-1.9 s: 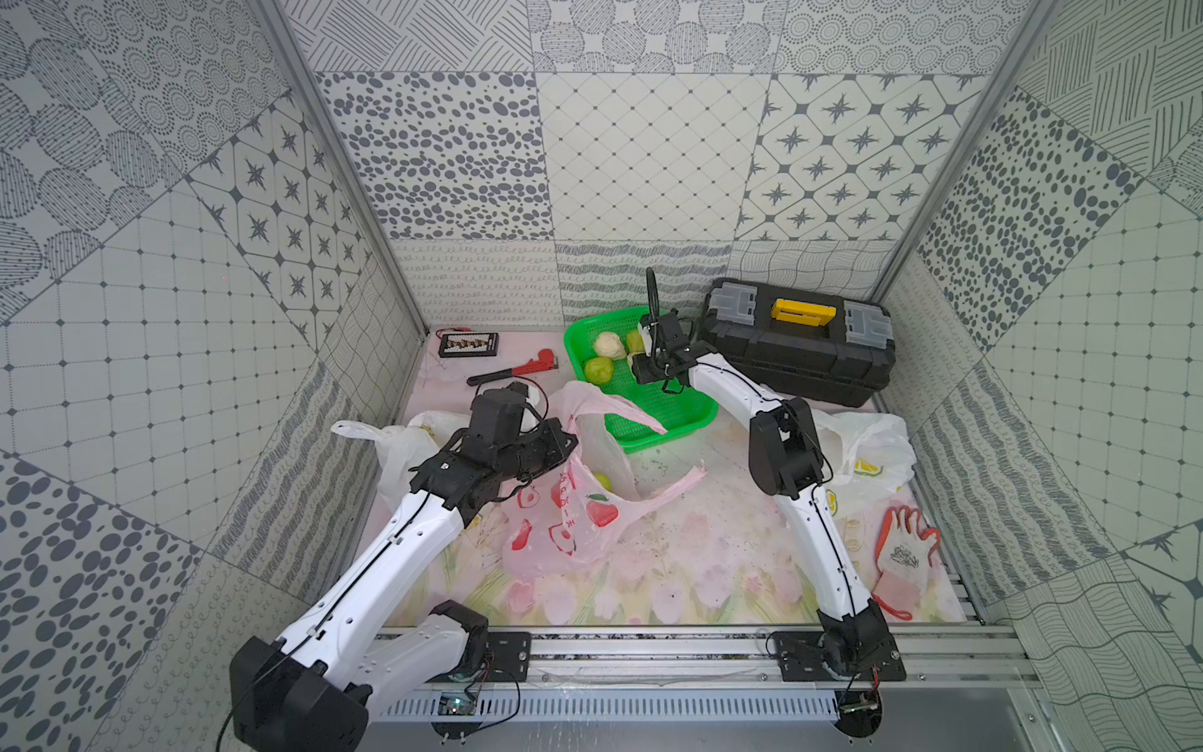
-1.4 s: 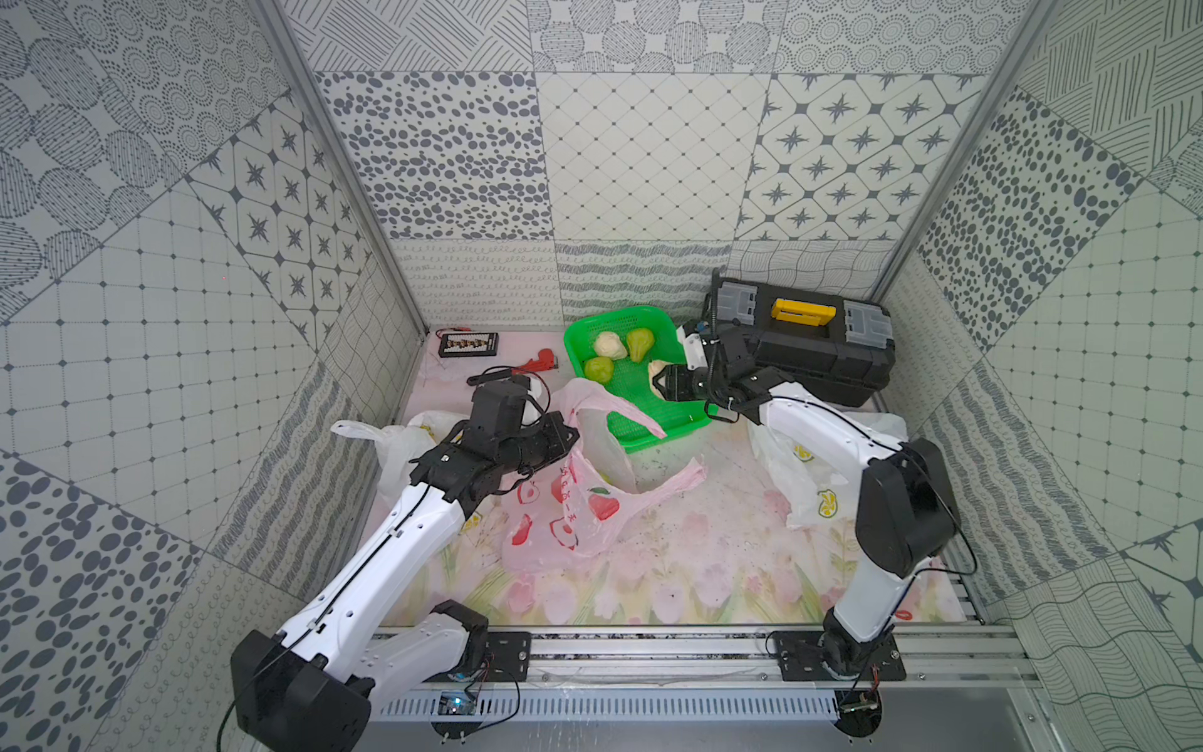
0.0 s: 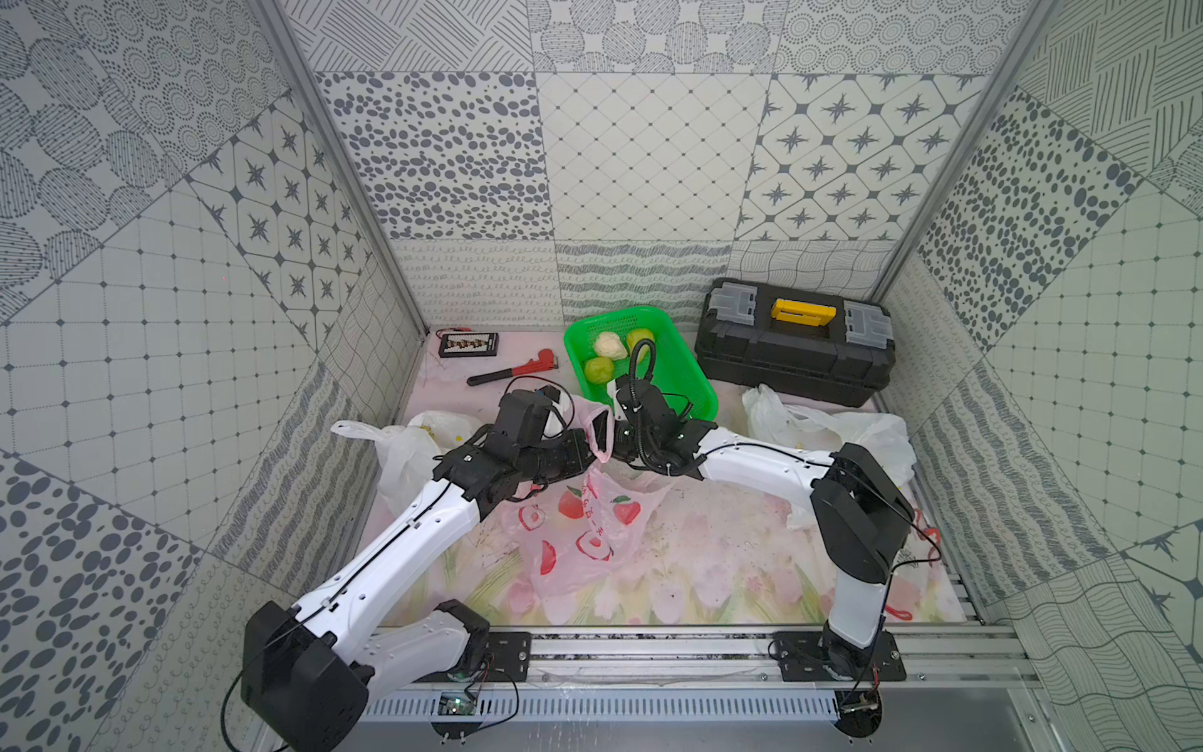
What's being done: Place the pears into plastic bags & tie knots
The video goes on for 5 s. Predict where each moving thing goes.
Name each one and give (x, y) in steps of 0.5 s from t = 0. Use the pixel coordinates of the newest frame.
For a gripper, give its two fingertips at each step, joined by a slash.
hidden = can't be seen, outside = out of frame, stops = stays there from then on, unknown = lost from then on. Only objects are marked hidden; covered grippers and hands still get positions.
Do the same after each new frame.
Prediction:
pink strawberry-print plastic bag: (586, 508) (586, 509) (586, 509) (584, 502) (585, 492) (595, 489) (603, 489) (605, 484) (614, 473) (630, 466) (648, 463)
robot's left gripper: (597, 453)/(597, 453) (597, 449)/(597, 449) (592, 453)/(592, 453) (587, 441)/(604, 438) (589, 389)/(619, 397) (620, 376)/(645, 393) (624, 386)/(645, 408) (623, 405)/(624, 406) (589, 371)/(589, 371) (561, 404)/(561, 404) (585, 426)/(585, 426)
robot's right gripper: (566, 429)/(594, 441) (629, 435)/(662, 447) (699, 453)/(731, 472) (687, 464)/(688, 465) (693, 458)/(693, 459) (711, 442)/(712, 442) (707, 445)/(708, 446) (706, 447)/(707, 447) (698, 395)/(698, 395) (699, 375)/(699, 375) (704, 370)/(707, 371)

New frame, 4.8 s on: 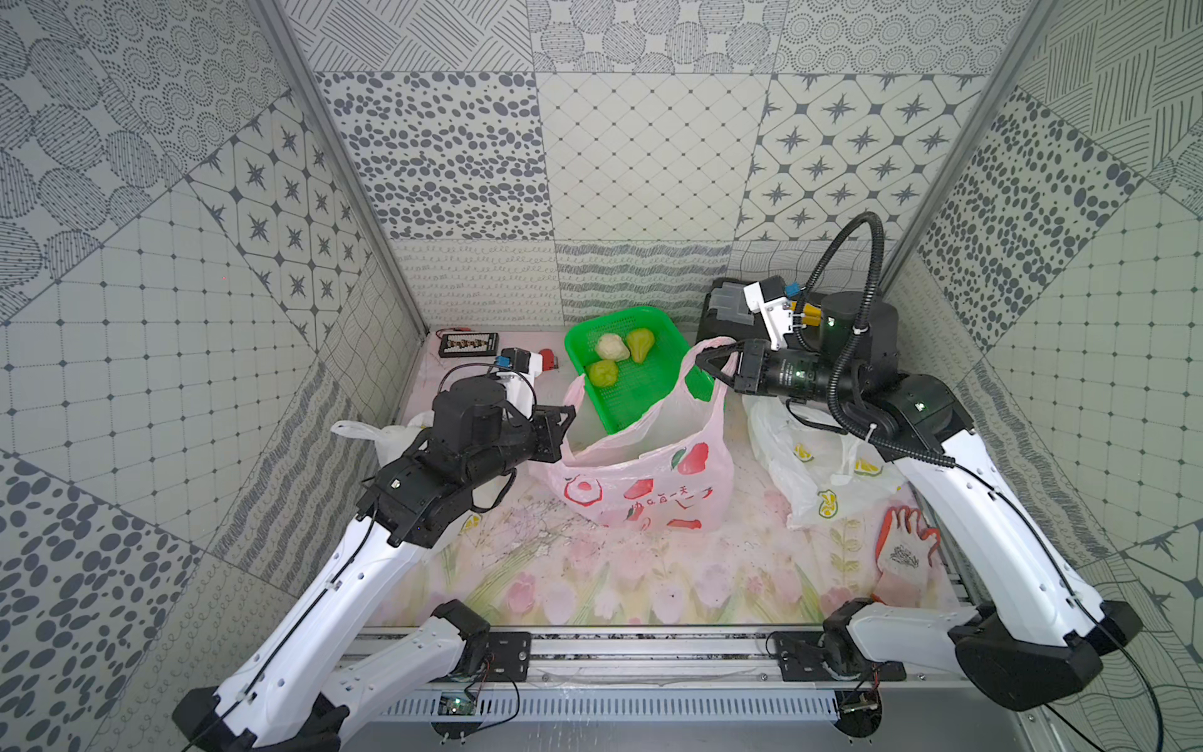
pink strawberry-print plastic bag: (639, 461) (662, 466) (663, 465) (667, 472) (669, 472) (667, 466) (665, 464) (663, 464) (658, 472) (653, 479) (650, 487)
robot's left gripper: (573, 411)/(573, 411) (598, 418)/(598, 418) (618, 406)/(618, 406) (638, 409)/(638, 409) (627, 410)/(643, 421) (625, 416)/(625, 416) (614, 411)/(614, 411) (611, 417)/(611, 417) (611, 414)/(611, 415) (624, 421)/(627, 422) (628, 438)/(636, 444)
robot's right gripper: (697, 359)/(698, 359) (728, 386)/(750, 388) (690, 357)/(723, 351) (623, 382)/(644, 386) (617, 373)/(620, 373) (638, 360)/(654, 363) (730, 396)/(757, 395) (694, 382)/(718, 381) (693, 383)/(694, 383) (664, 430)/(665, 430) (649, 438)/(649, 437)

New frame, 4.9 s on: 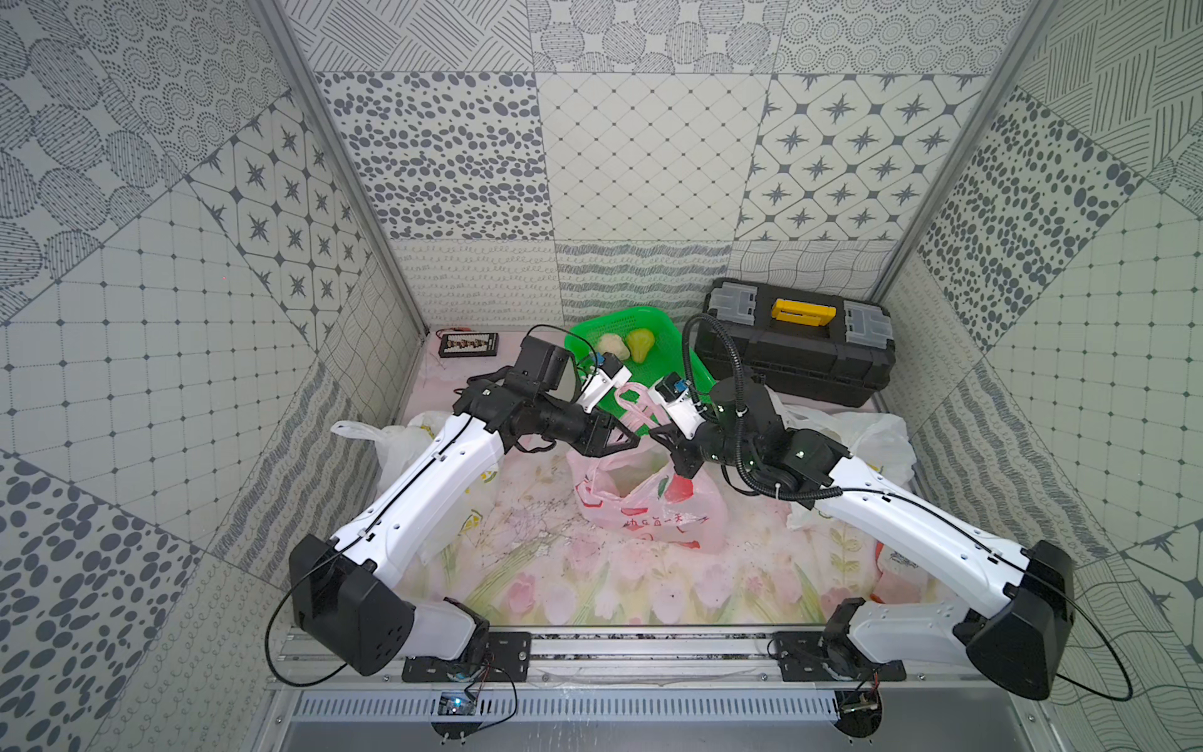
robot's right gripper: (649, 434)/(650, 433) (643, 447)/(643, 446) (641, 450)/(642, 449) (645, 453)/(659, 436) (655, 438)/(657, 435) (641, 442)/(641, 441) (638, 444)/(648, 434) (647, 393)/(665, 398) (641, 402)/(642, 402) (646, 398)/(646, 398) (596, 472)/(596, 471)

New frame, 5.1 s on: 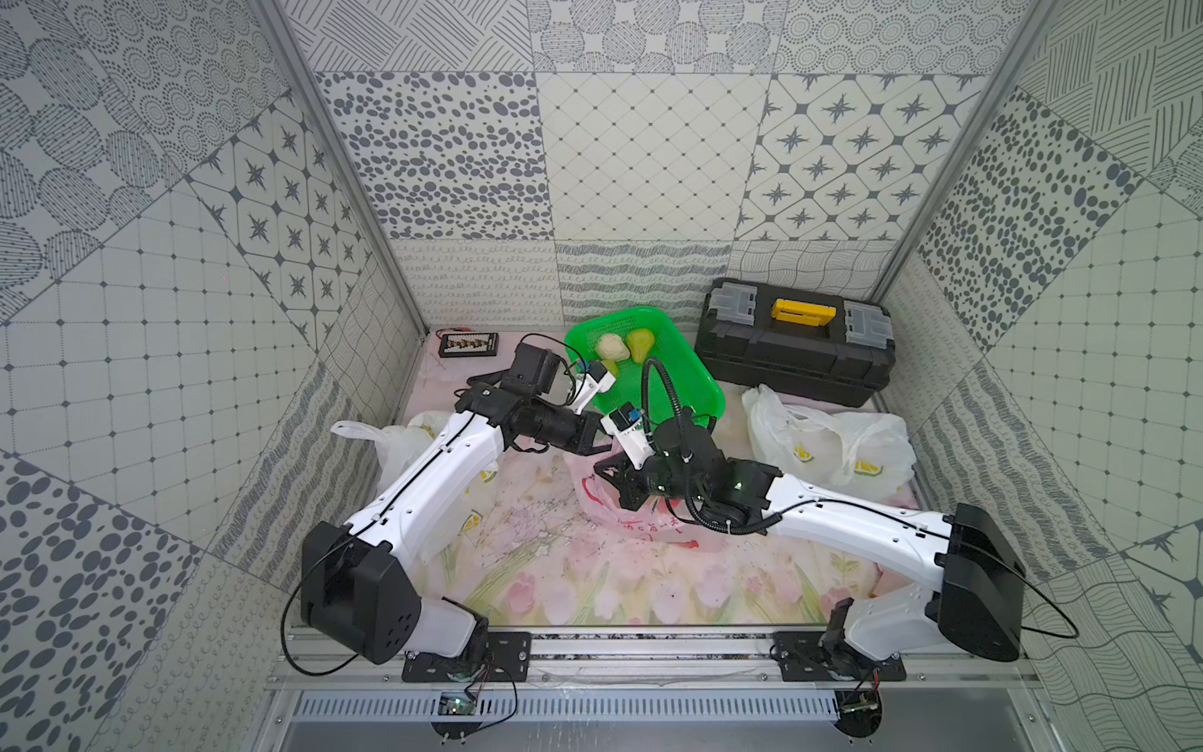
robot's left gripper: (621, 443)/(621, 443) (618, 445)/(619, 445) (620, 444)/(627, 447) (632, 453)/(632, 453) (623, 449)/(623, 449) (625, 443)/(625, 443) (625, 440)/(625, 440) (624, 445)/(624, 445) (619, 442)/(627, 450) (628, 451)/(637, 459) (621, 453)/(634, 465)
robot's right gripper: (594, 471)/(595, 471) (609, 469)/(610, 469) (611, 478)/(611, 477) (613, 481)/(613, 480) (642, 459)/(656, 437) (658, 450)/(678, 429) (668, 449)/(669, 448) (623, 488)/(623, 488) stops

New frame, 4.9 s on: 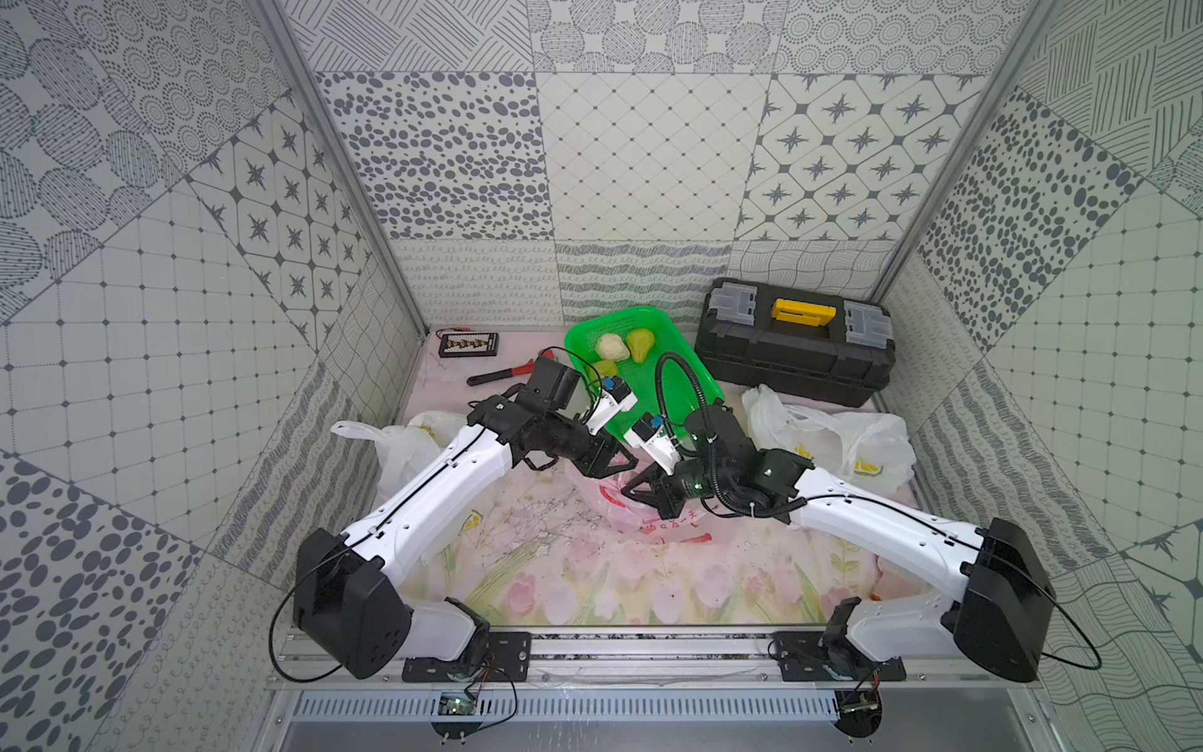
pink strawberry-print plastic bag: (649, 498) (645, 498) (649, 498) (652, 498) (652, 498) (648, 497) (645, 495) (644, 492) (639, 488) (635, 482) (631, 477)
robot's left gripper: (623, 453)/(635, 464) (621, 462)/(625, 466) (620, 458)/(620, 458) (626, 456)/(626, 456) (627, 455)/(627, 455) (594, 428)/(614, 449) (584, 468)/(586, 469) (599, 444)/(600, 444) stops
robot's right gripper: (622, 494)/(623, 494) (621, 496)/(623, 493) (635, 490)/(646, 472) (639, 478)/(655, 453) (624, 482)/(631, 472) (622, 477)/(624, 473) (621, 478)/(624, 475) (621, 484)/(627, 475) (614, 477)/(625, 461) (615, 450)/(634, 428) (623, 432)/(624, 431)

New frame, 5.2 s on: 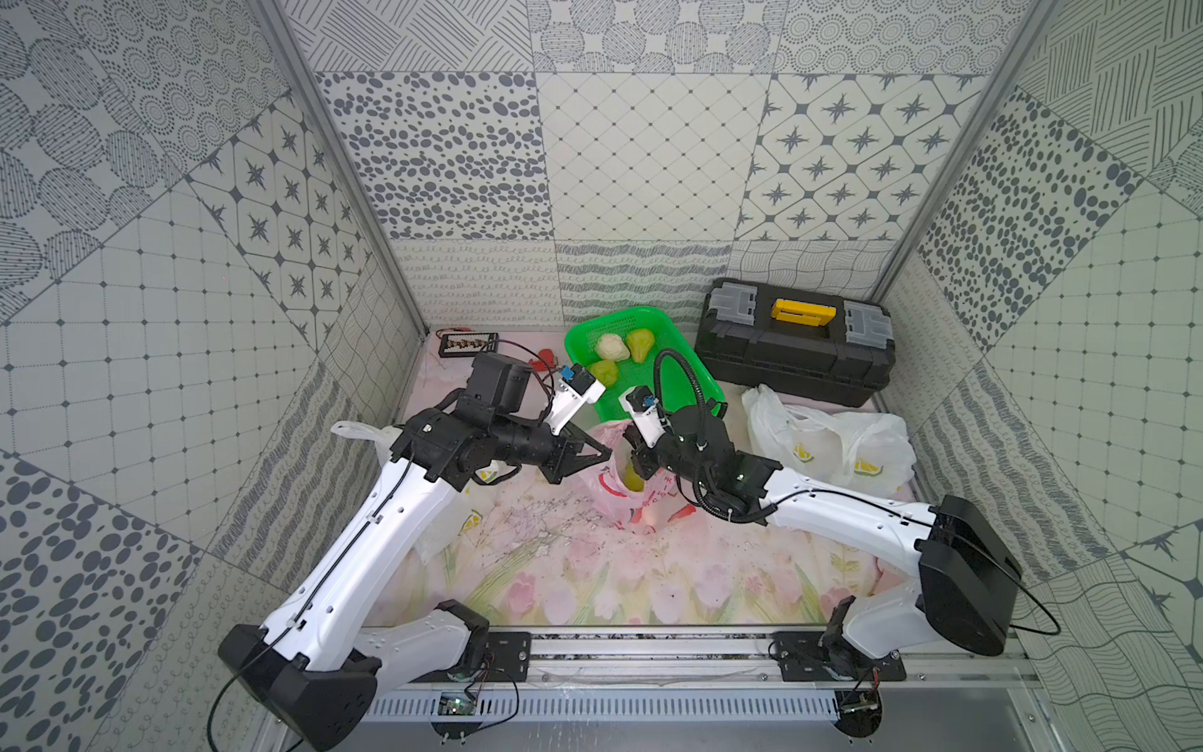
pink strawberry-print plastic bag: (630, 476) (613, 465) (609, 462) (609, 466) (622, 485) (614, 494) stops
robot's left gripper: (609, 455)/(609, 455) (606, 467)/(614, 480) (578, 400)/(596, 415) (600, 432)/(608, 435) (623, 460)/(633, 467) (588, 451)/(592, 454) stops
robot's right gripper: (620, 425)/(620, 424) (616, 413)/(617, 412) (614, 409)/(615, 408) (614, 405)/(615, 405) (612, 422)/(612, 421) (608, 427)/(608, 426) (605, 429)/(606, 429) (600, 435)/(600, 434) (598, 437)/(598, 437) (597, 438)/(598, 438) (615, 442)/(622, 437)

